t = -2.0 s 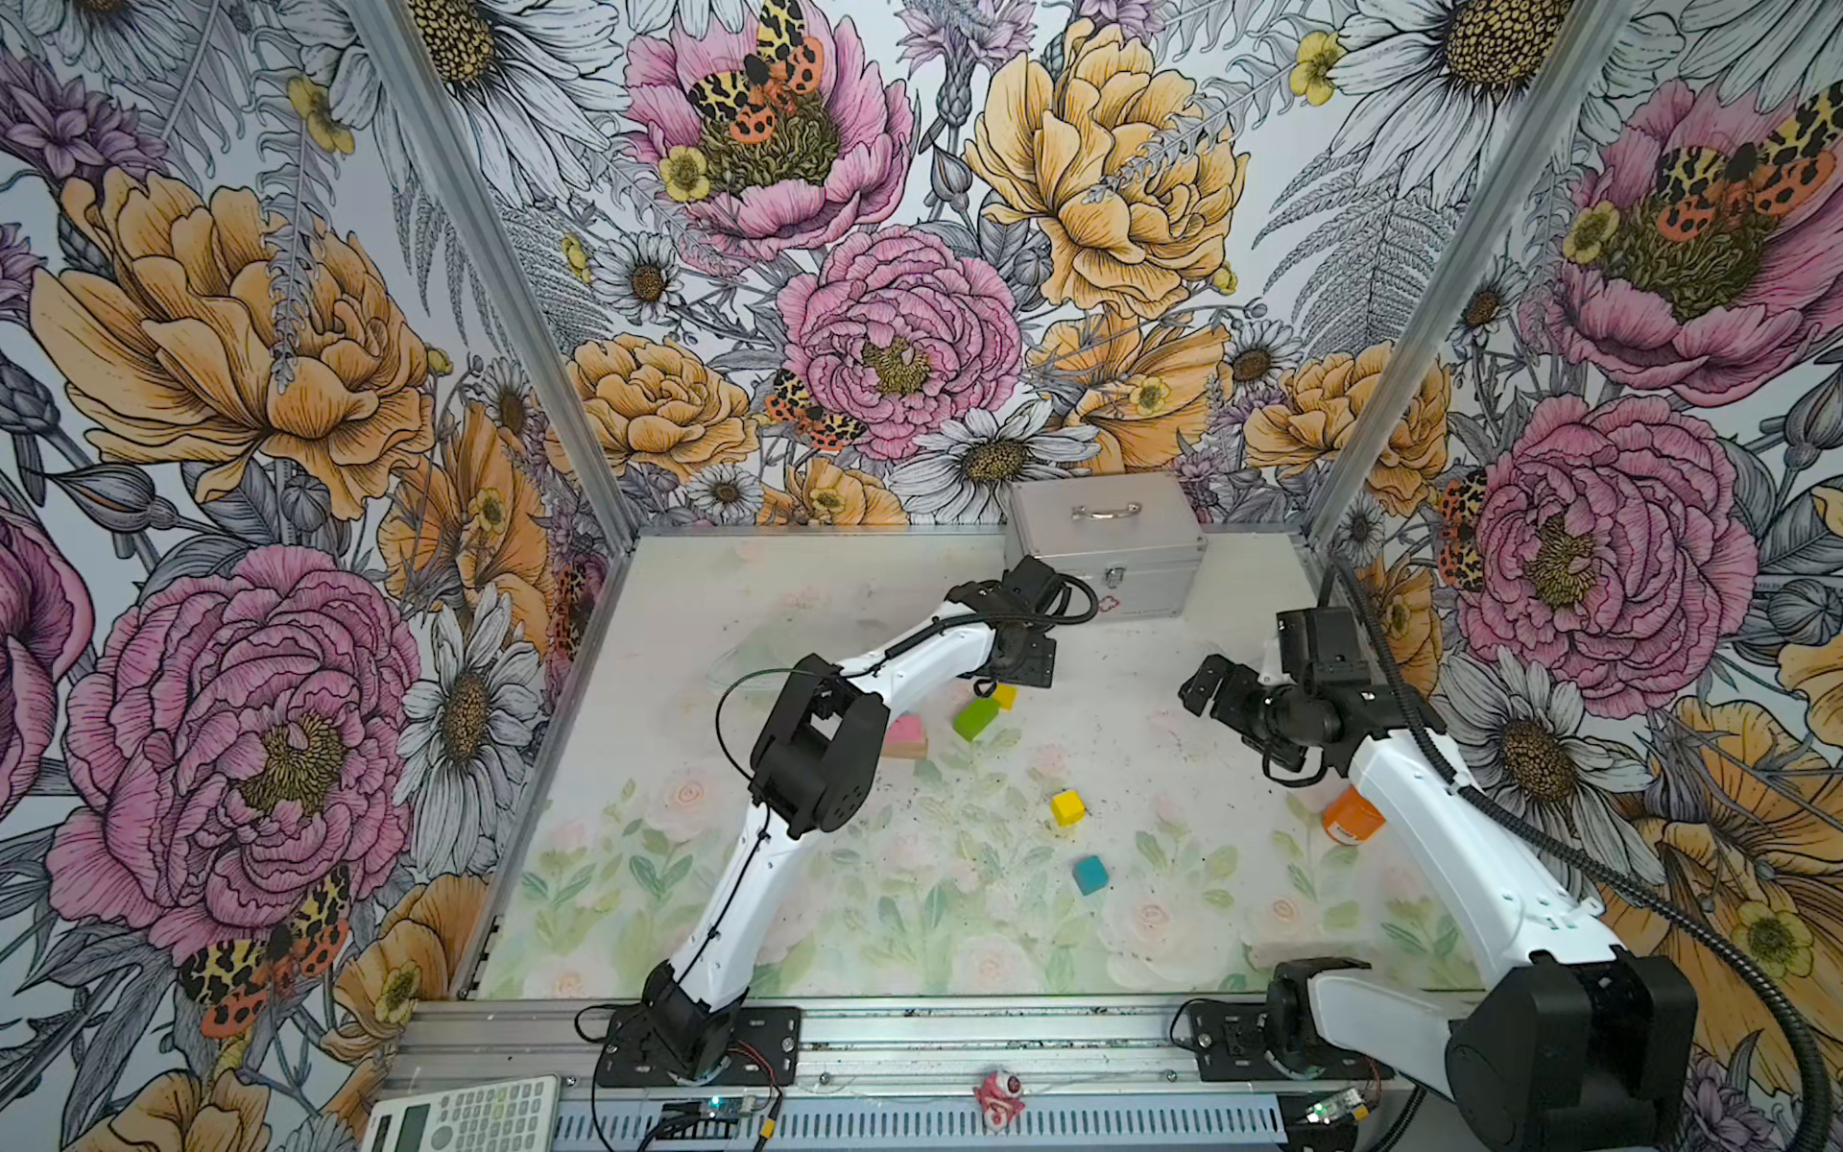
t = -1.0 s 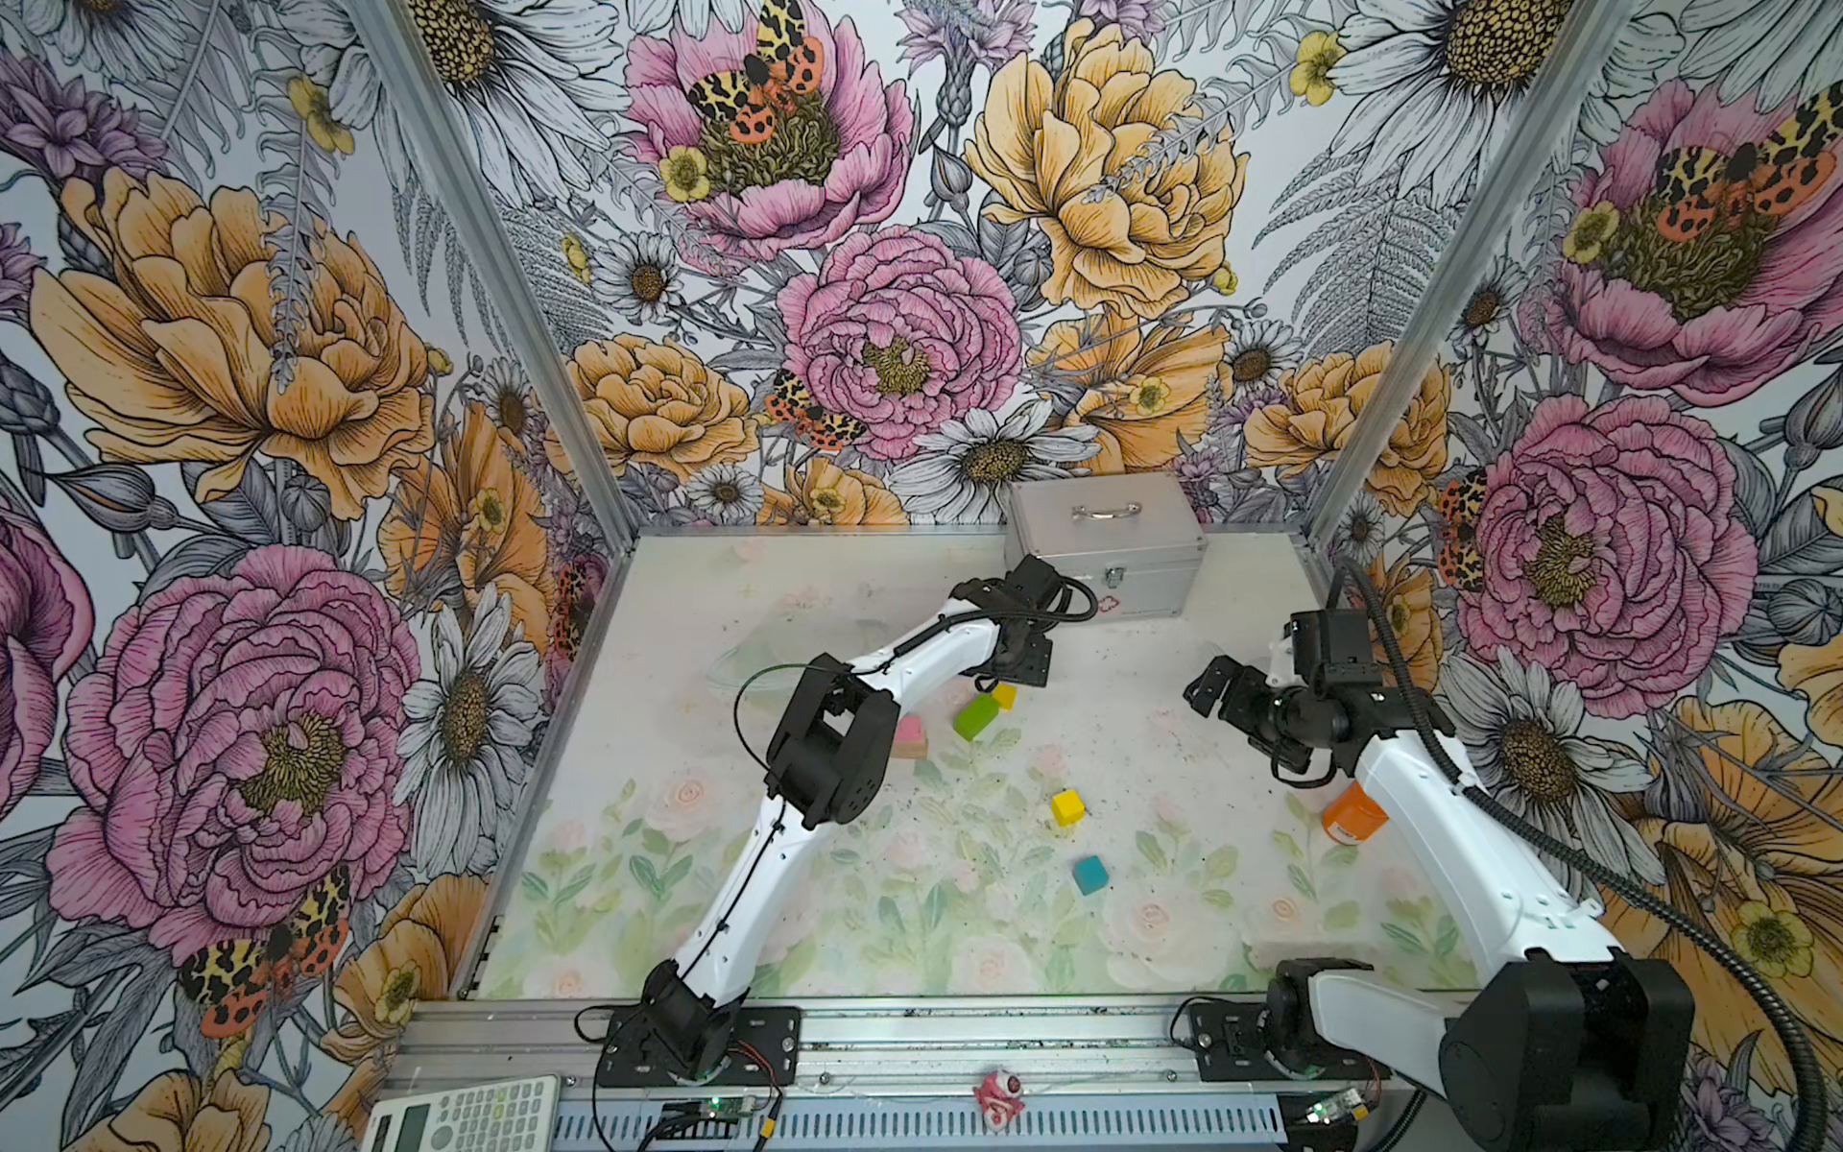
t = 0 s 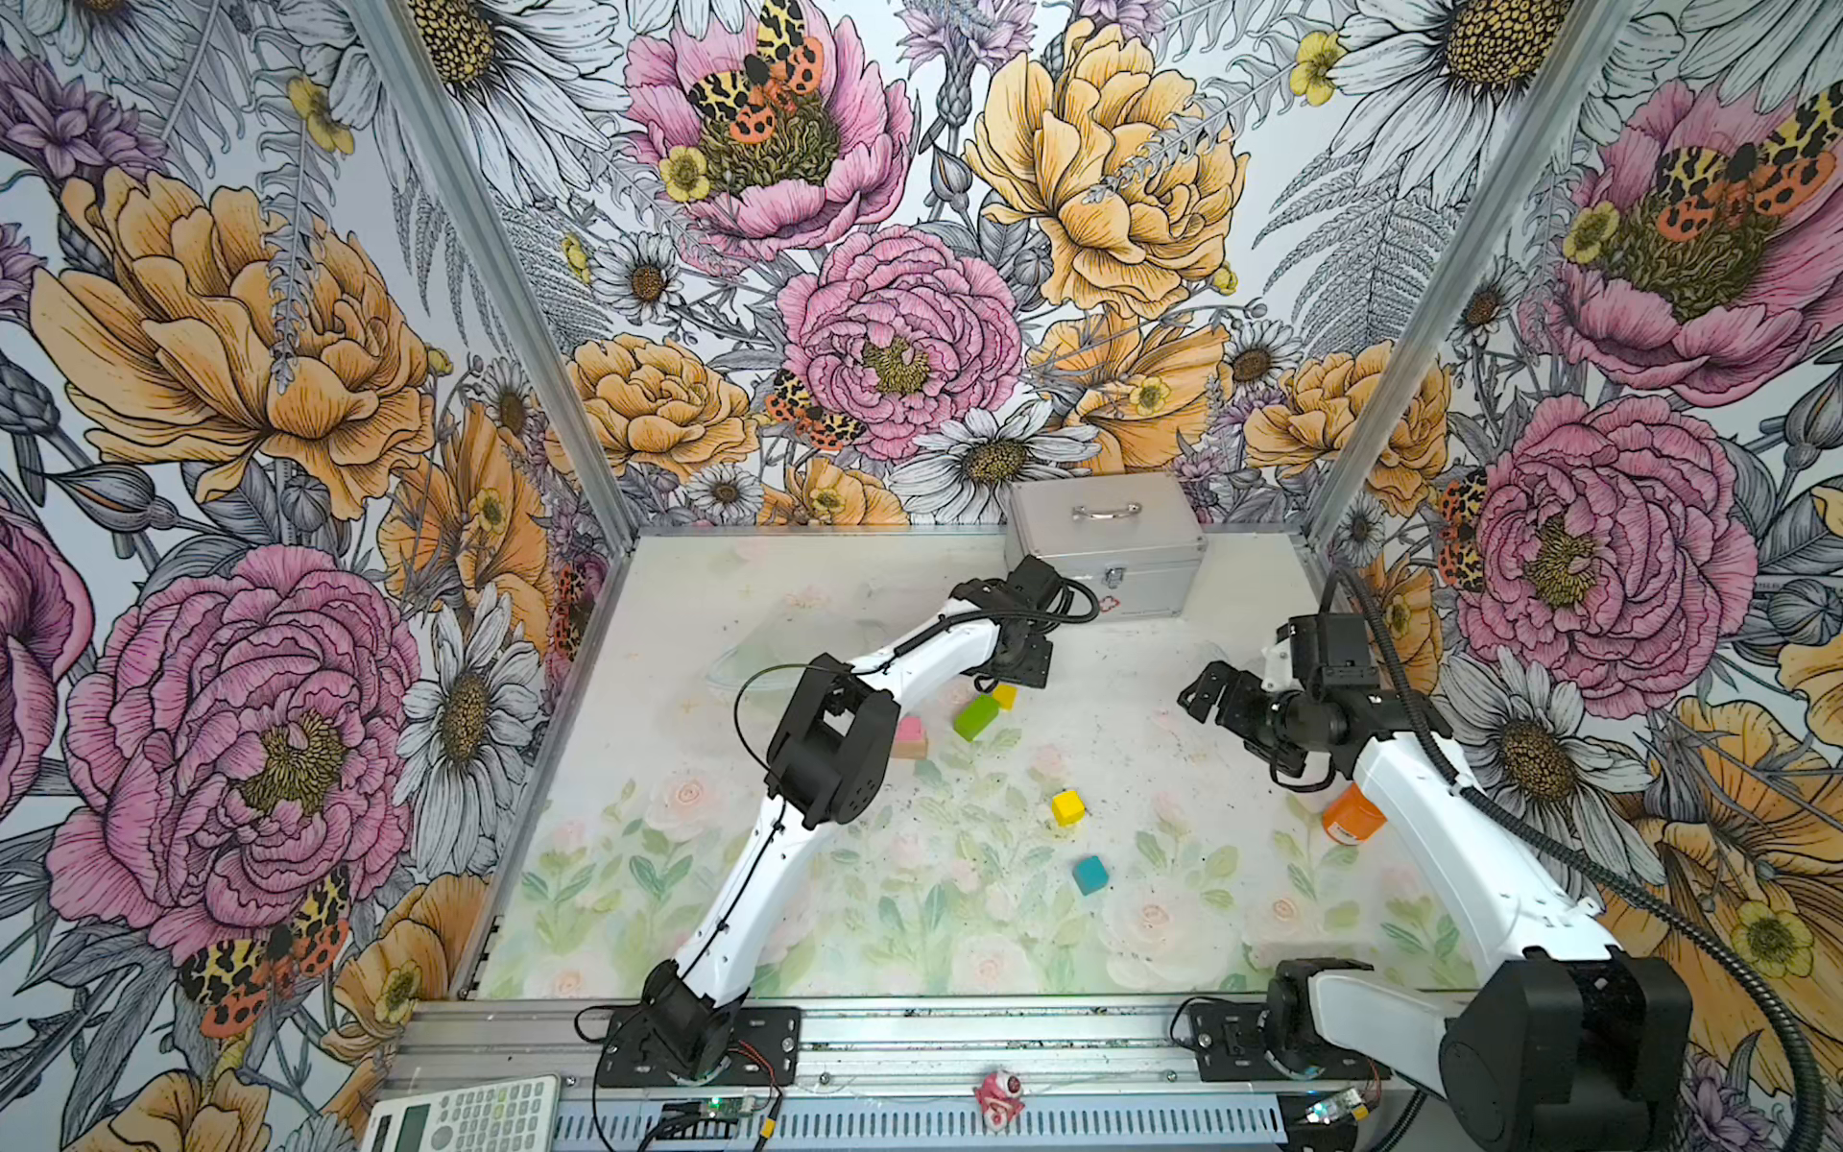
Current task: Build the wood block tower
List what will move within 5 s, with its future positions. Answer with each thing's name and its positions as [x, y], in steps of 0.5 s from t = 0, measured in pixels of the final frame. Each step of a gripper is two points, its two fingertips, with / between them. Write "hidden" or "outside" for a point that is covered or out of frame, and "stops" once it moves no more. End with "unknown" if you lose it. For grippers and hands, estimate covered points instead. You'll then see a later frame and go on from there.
left gripper: [979, 671]/[1040, 680] [979, 671]/[1039, 680] [982, 671]/[1034, 683] [982, 668]/[1031, 680] [964, 669]/[1014, 678] [945, 670]/[996, 676] [927, 671]/[979, 674] [887, 722]/[939, 722] stops
right gripper: [1178, 700]/[1195, 720] [1178, 700]/[1195, 720] [1178, 700]/[1195, 720] [1178, 700]/[1195, 720] [1170, 706]/[1188, 727] [1163, 711]/[1182, 733] [1155, 717]/[1175, 740] [1131, 729]/[1153, 758] [1116, 743]/[1134, 772] stops

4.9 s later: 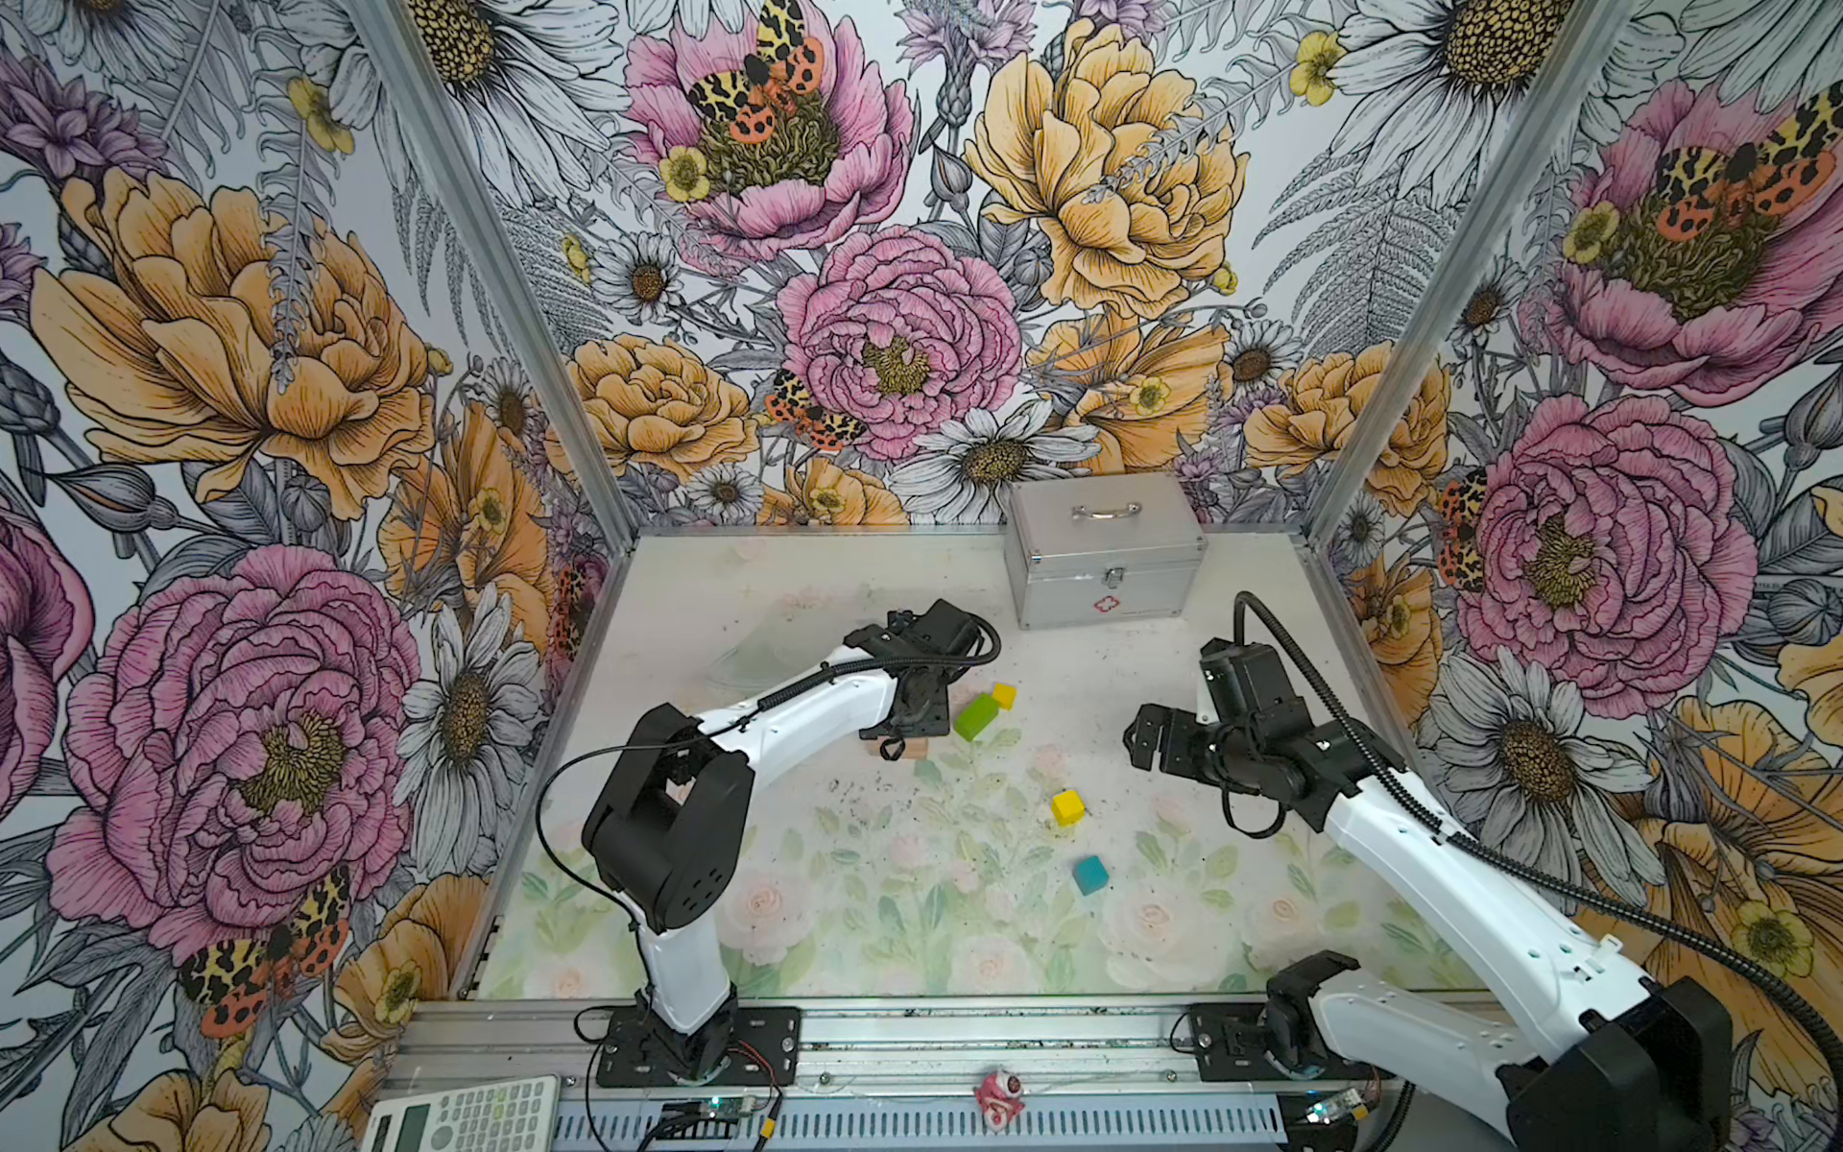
left gripper: [875, 723]/[927, 723] [872, 723]/[924, 723] [872, 723]/[925, 723] [870, 726]/[927, 726] [866, 726]/[930, 726] [855, 735]/[925, 734] [834, 757]/[904, 755] [812, 780]/[884, 775] [803, 799]/[877, 792] [809, 807]/[884, 798] [837, 784]/[910, 770]

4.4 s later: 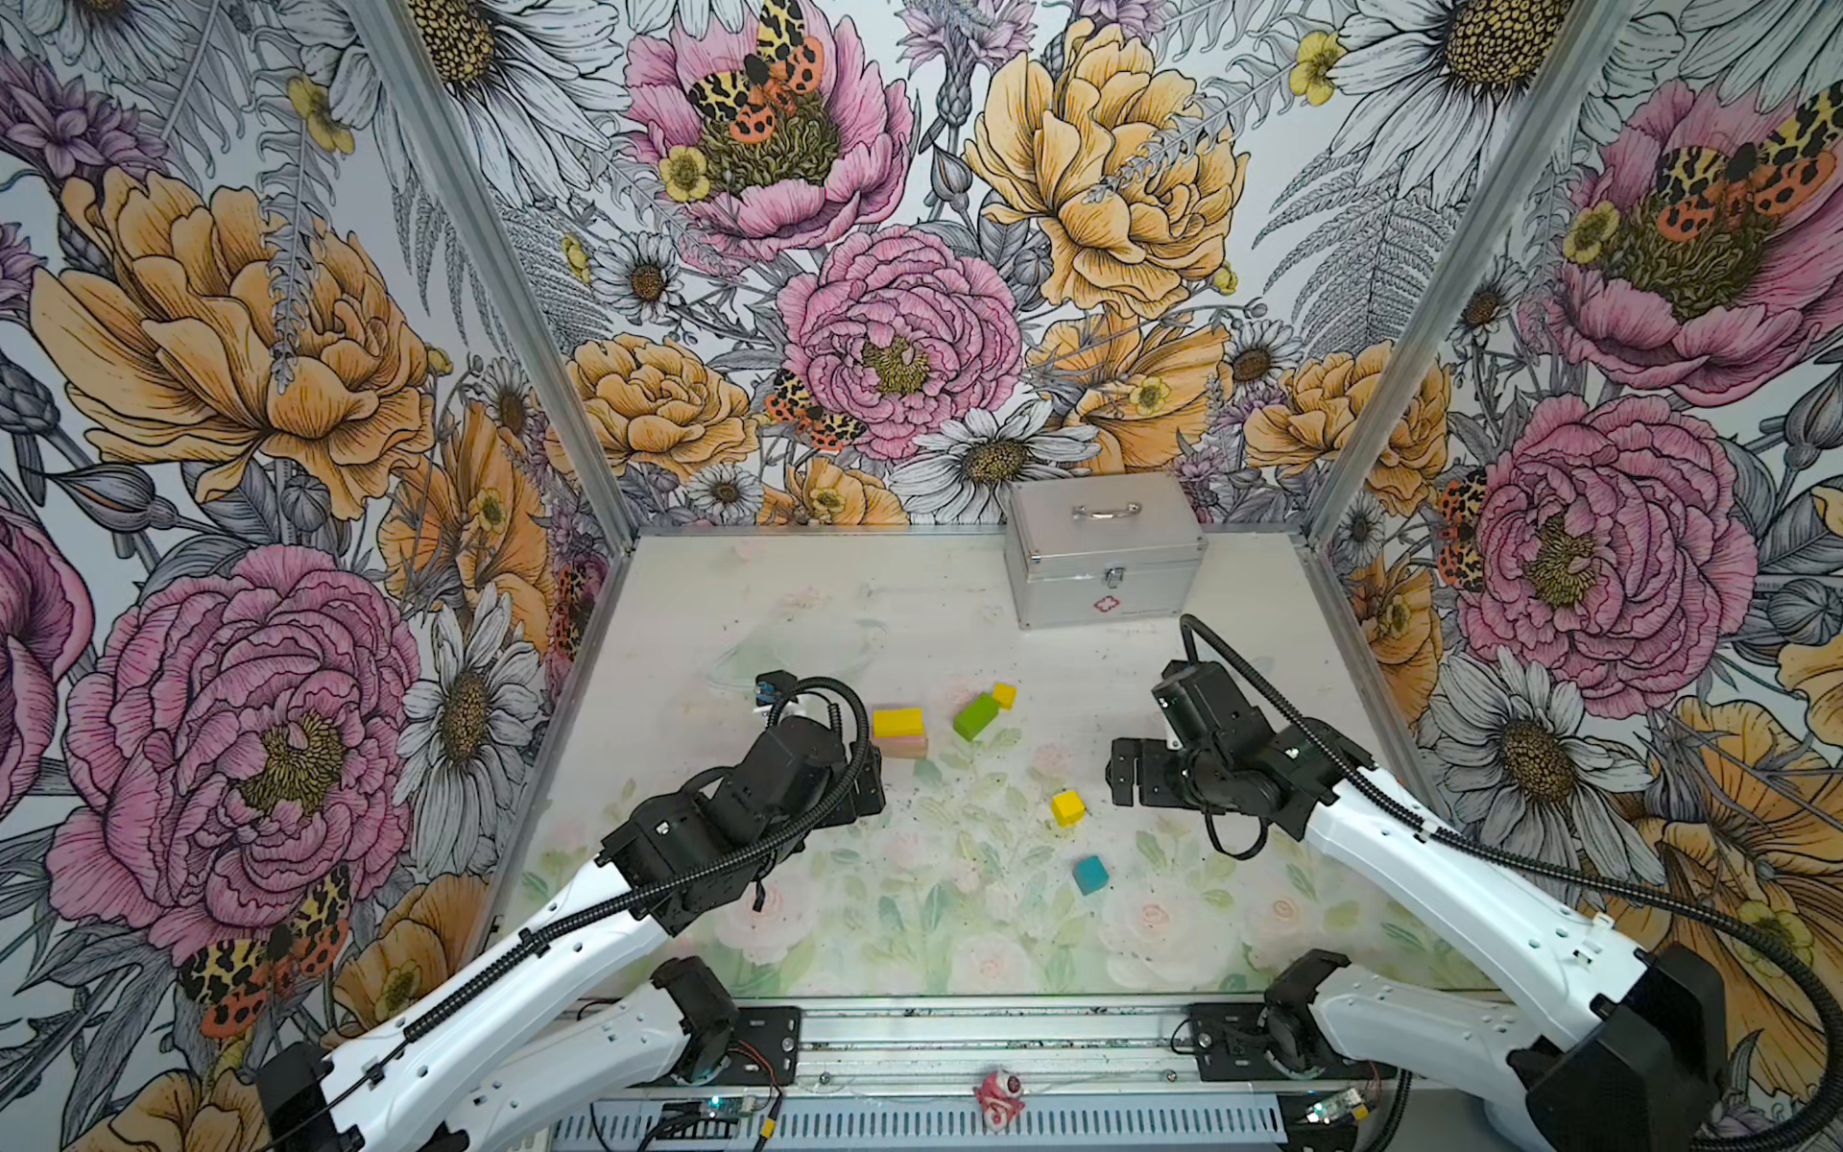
left gripper: [803, 812]/[878, 804] [831, 788]/[905, 776] [859, 765]/[932, 748] [920, 746]/[989, 723] [1017, 744]/[1078, 713] [1004, 741]/[1063, 704] [981, 742]/[1037, 703] [965, 745]/[1017, 703] [958, 746]/[1010, 701] stops
right gripper: [1109, 772]/[1117, 804] [1108, 741]/[1114, 772] [1107, 710]/[1111, 740] [1122, 687]/[1124, 715] [1178, 694]/[1178, 720] [1204, 701]/[1204, 725] [1198, 705]/[1205, 730] stops

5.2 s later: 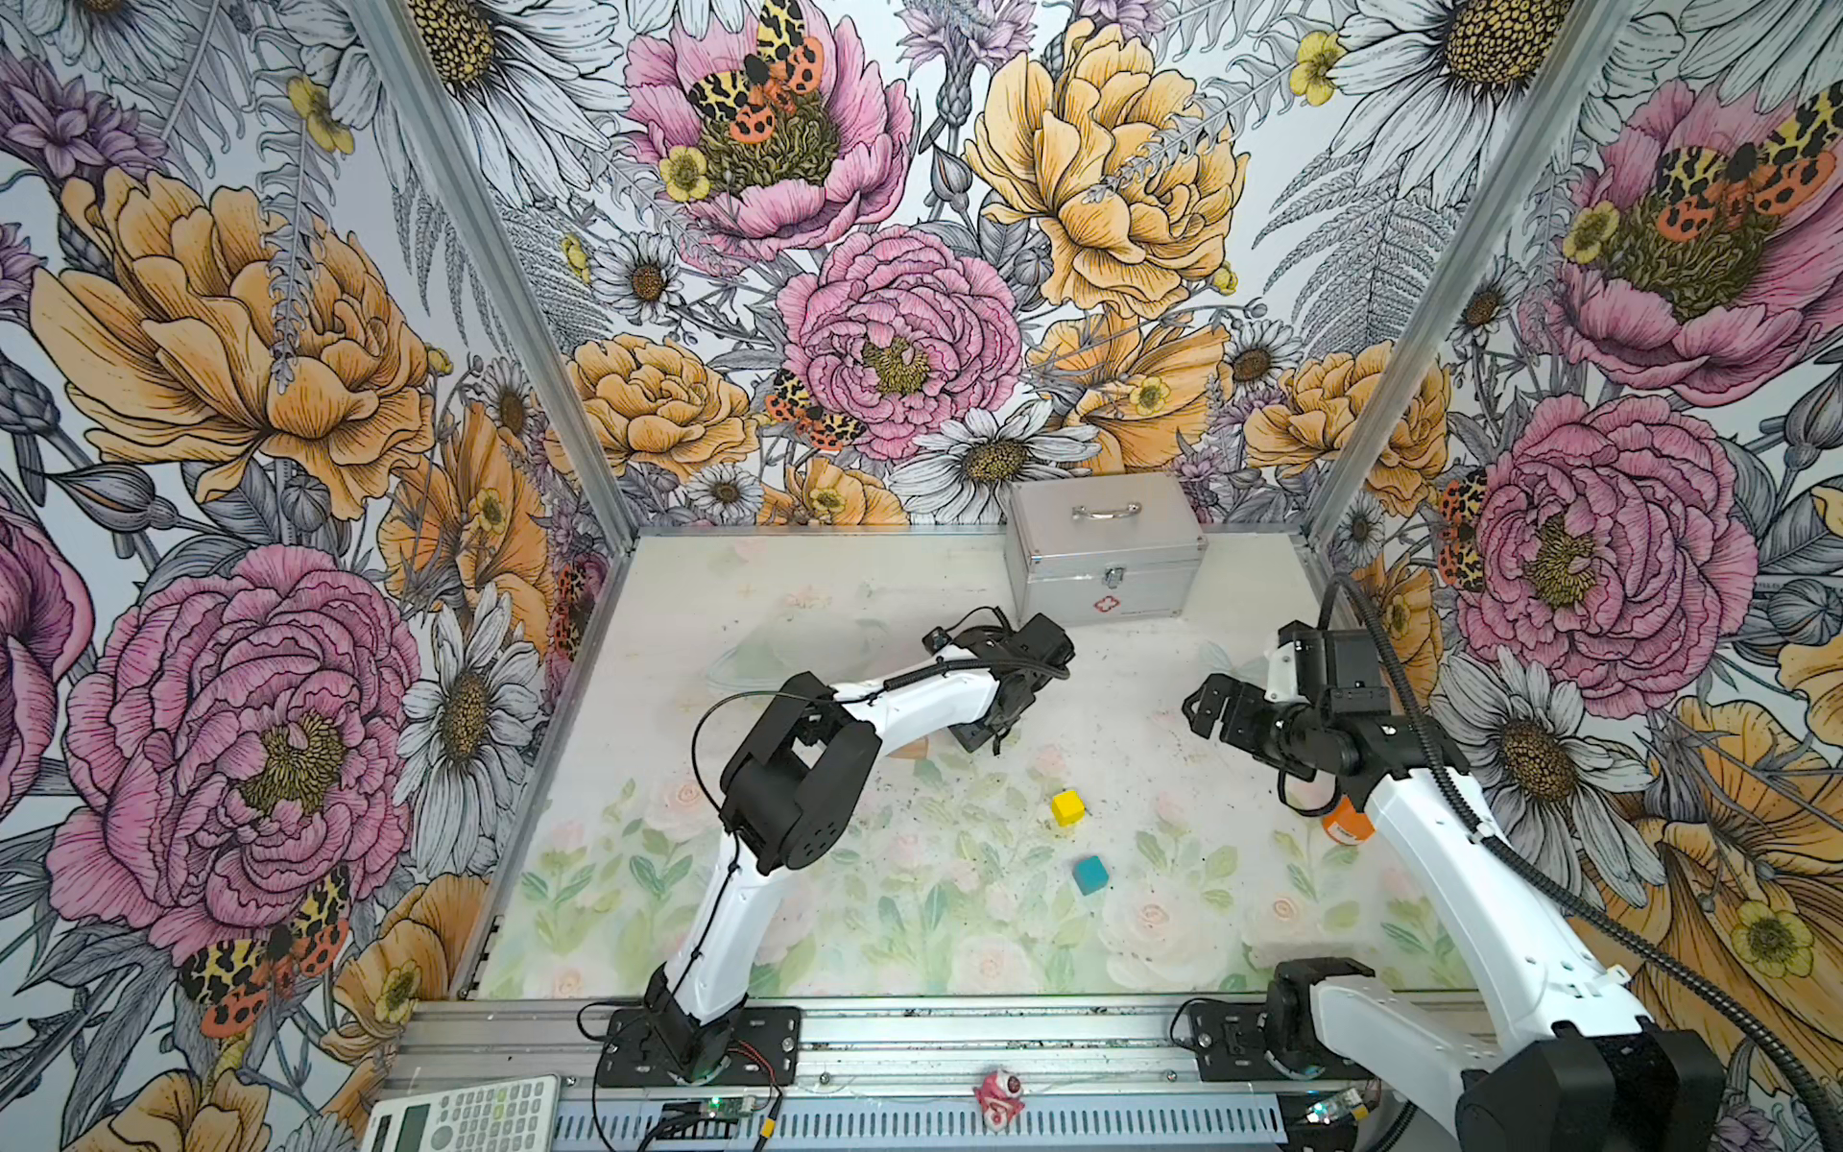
left gripper: [959, 734]/[999, 697] [959, 734]/[999, 697] [959, 734]/[999, 697] [976, 723]/[1017, 688] [982, 700]/[1028, 677] [931, 713]/[980, 698] [880, 726]/[931, 719] stops
right gripper: [1184, 706]/[1198, 734] [1184, 706]/[1198, 734] [1184, 706]/[1198, 734] [1166, 708]/[1187, 737] [1120, 720]/[1152, 755] [1069, 727]/[1103, 757] [1018, 733]/[1055, 760] stops

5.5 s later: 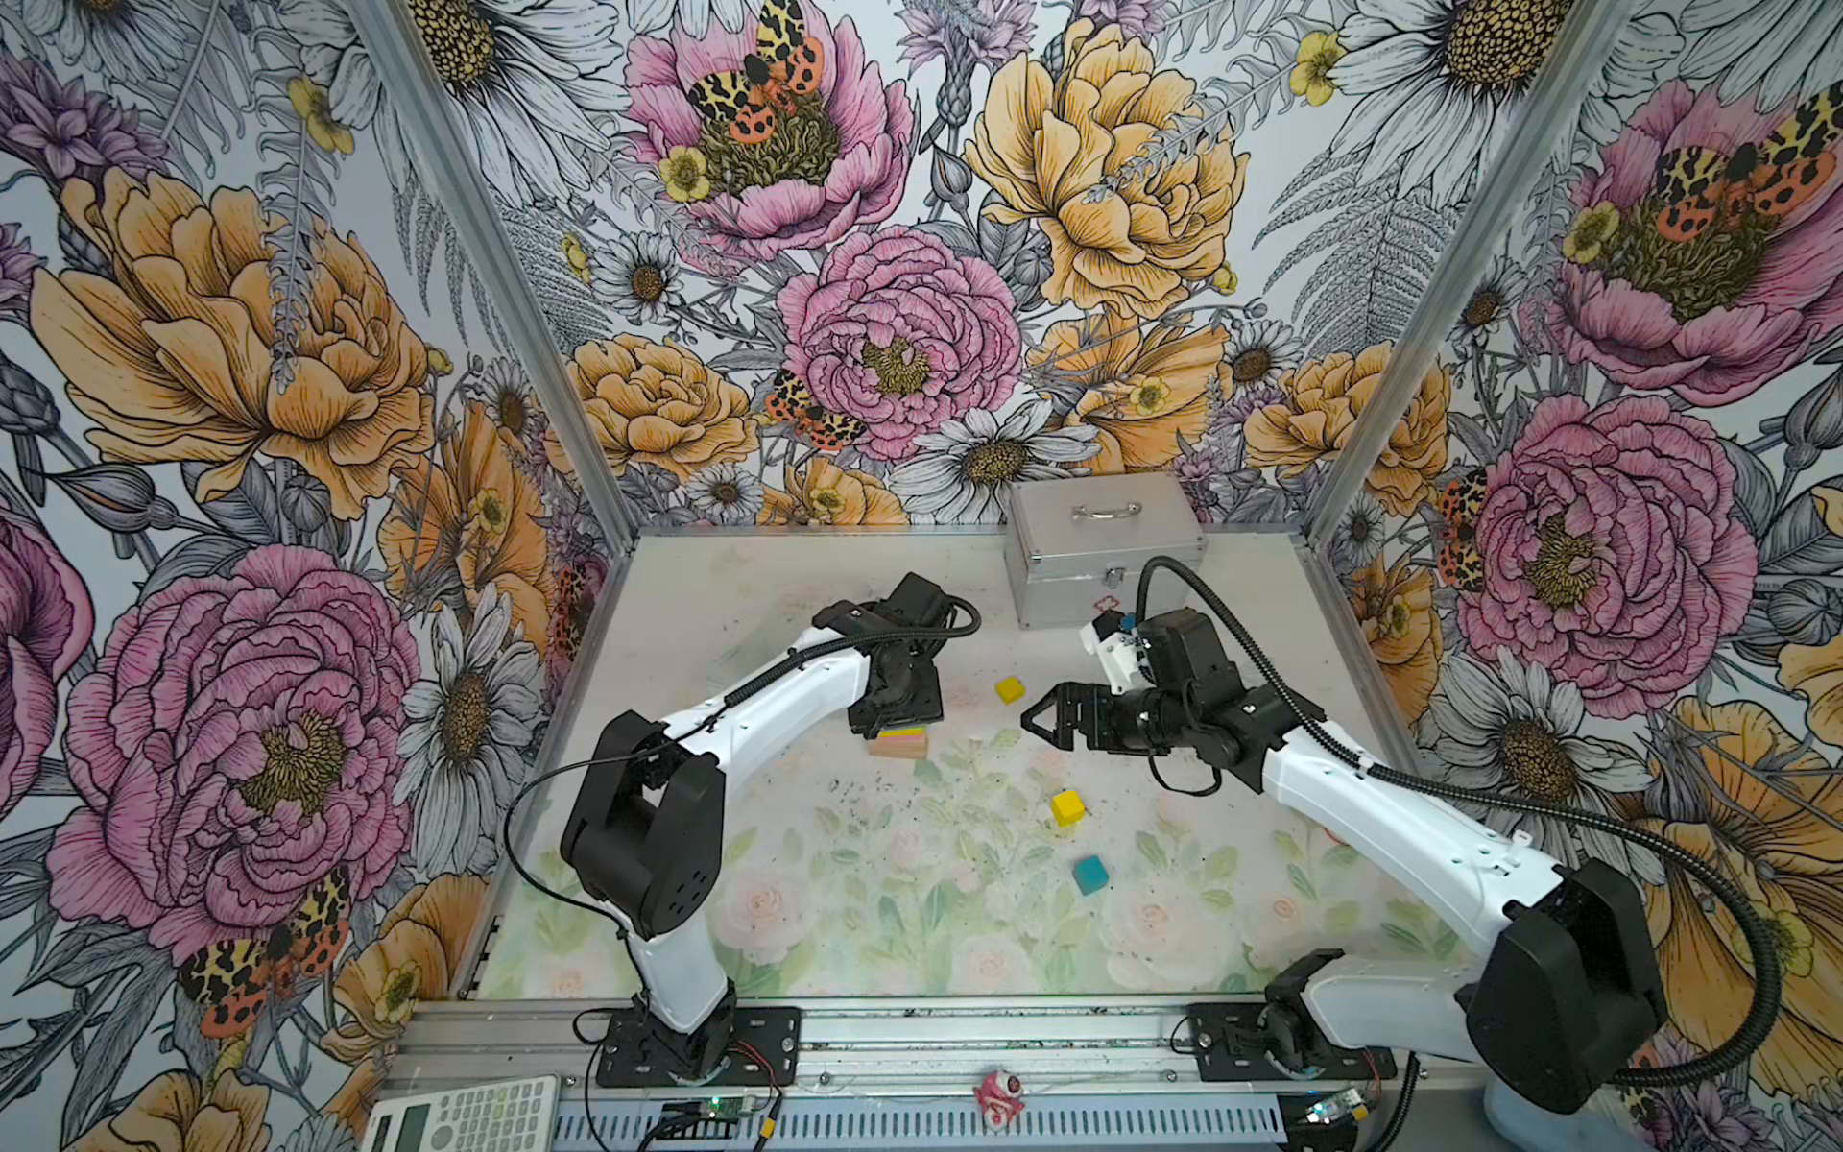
left gripper: [872, 714]/[924, 711] [872, 714]/[924, 711] [869, 714]/[925, 711] [863, 714]/[929, 708] [861, 708]/[933, 700] [869, 723]/[942, 713] [897, 814]/[973, 808] [940, 847]/[1017, 858] [980, 812]/[1049, 836] [997, 793]/[1057, 818] [996, 790]/[1056, 817]
right gripper: [1022, 723]/[1057, 749] [1022, 723]/[1057, 749] [1022, 723]/[1057, 749] [1022, 723]/[1057, 749] [1023, 721]/[1058, 746] [1053, 716]/[1084, 745] [1119, 726]/[1142, 762] [1158, 744]/[1173, 778] [1178, 738]/[1191, 768] [1190, 716]/[1205, 748] [1196, 723]/[1214, 755]

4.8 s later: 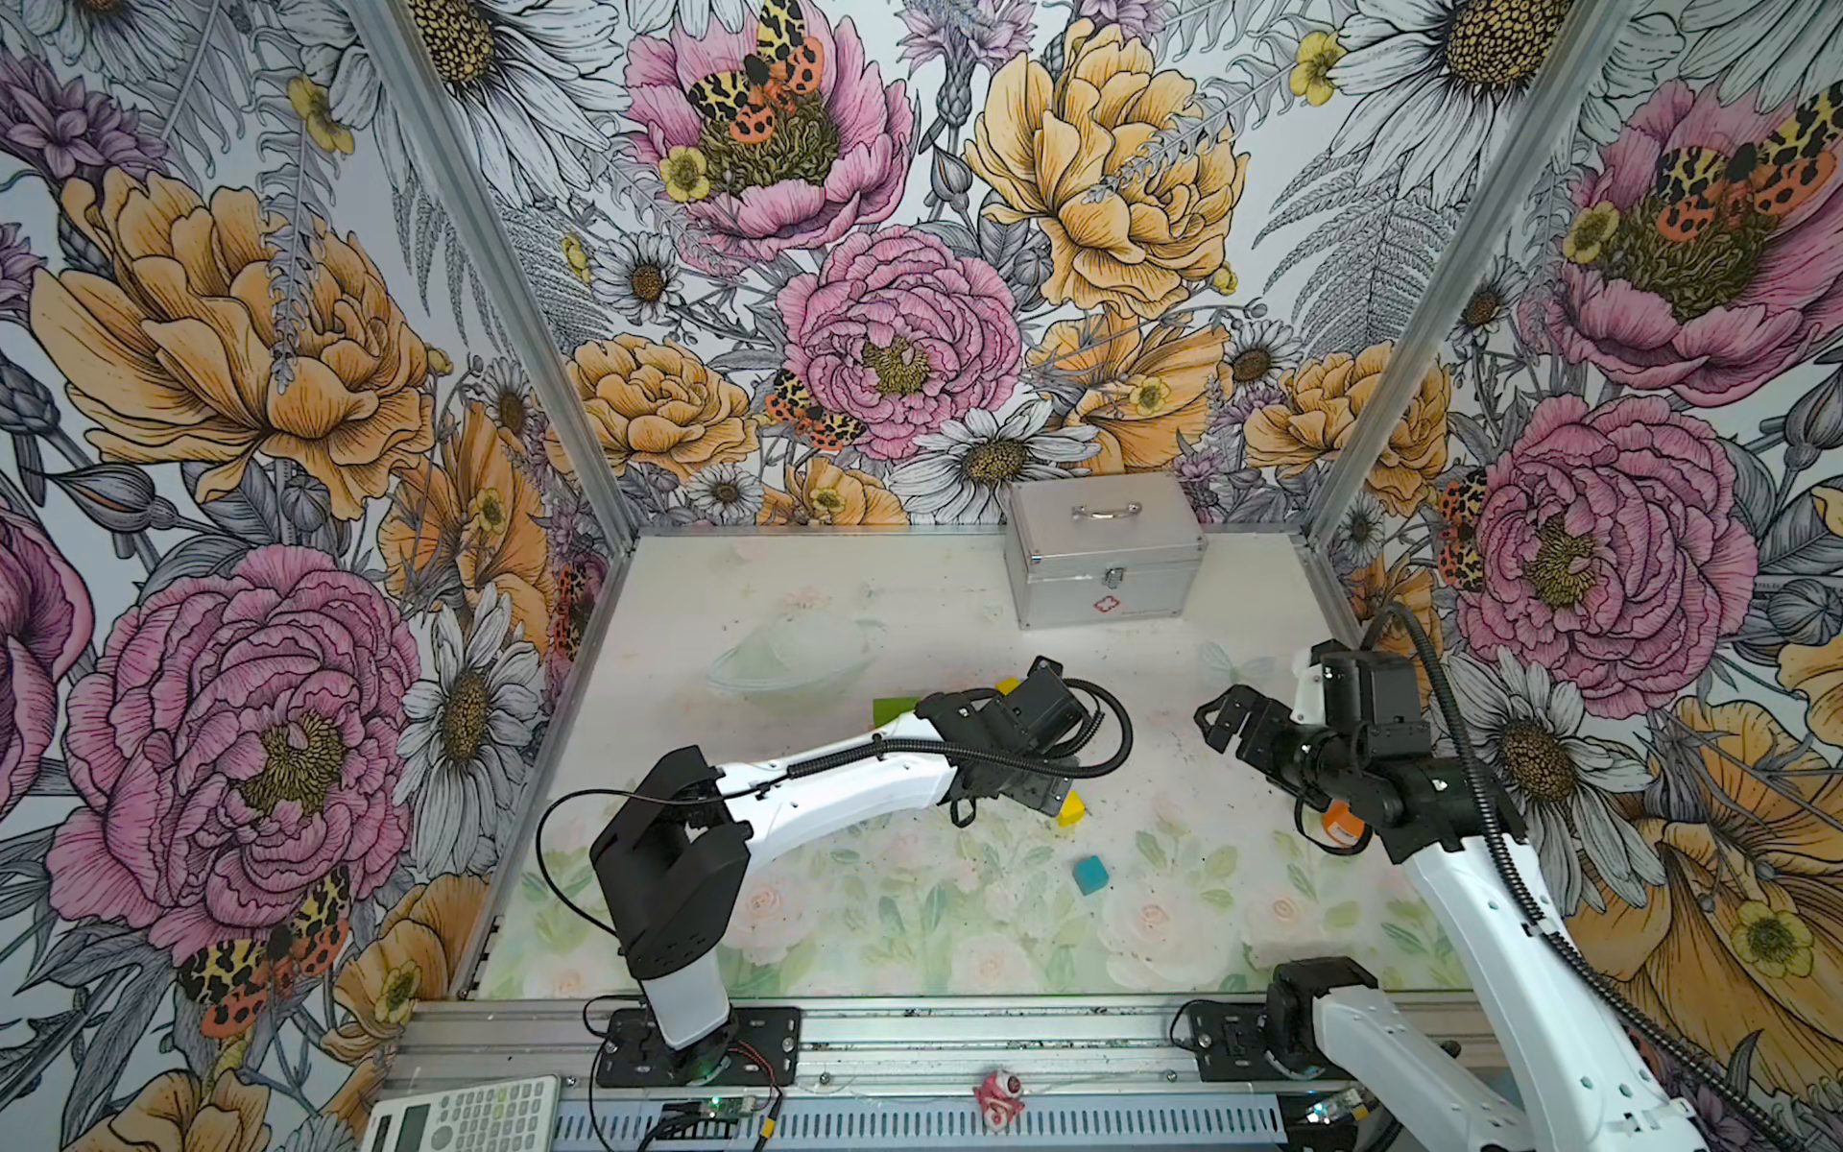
left gripper: [994, 789]/[1054, 815] [1001, 792]/[1059, 820] [1009, 799]/[1067, 828] [1021, 802]/[1077, 834] [1031, 802]/[1084, 837] [1033, 798]/[1085, 831] [1038, 798]/[1083, 825] stops

